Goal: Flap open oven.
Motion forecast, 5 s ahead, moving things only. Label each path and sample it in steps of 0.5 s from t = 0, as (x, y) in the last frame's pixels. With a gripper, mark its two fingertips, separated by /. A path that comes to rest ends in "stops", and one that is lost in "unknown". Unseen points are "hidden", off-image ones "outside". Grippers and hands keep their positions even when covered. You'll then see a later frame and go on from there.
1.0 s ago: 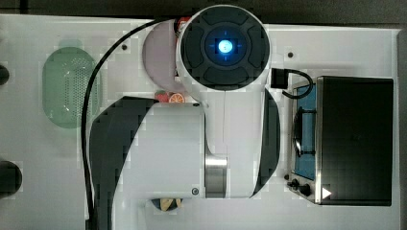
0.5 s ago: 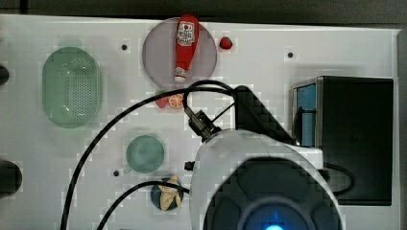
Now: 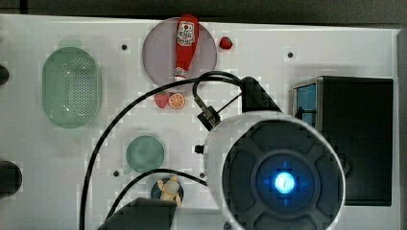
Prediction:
blue oven door with black handle: (305, 132) (305, 132) (305, 132) (305, 132) (305, 132) (305, 132) (305, 132) (305, 132) hidden (280, 131) (272, 130)
gripper: (237, 155)/(218, 131) (240, 156)/(231, 144) (262, 147)/(251, 139) (299, 145)/(287, 140) (333, 148)/(320, 145) (324, 147)/(313, 145) (315, 141)/(305, 140) (312, 138)/(301, 138) (292, 133)/(281, 133) (265, 130)/(256, 131) (252, 131)/(244, 132)

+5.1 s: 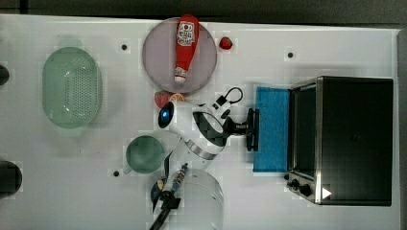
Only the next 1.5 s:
gripper: (250, 132)/(243, 132) (247, 131)/(241, 132) (244, 128)/(237, 127) (223, 102)/(215, 95)

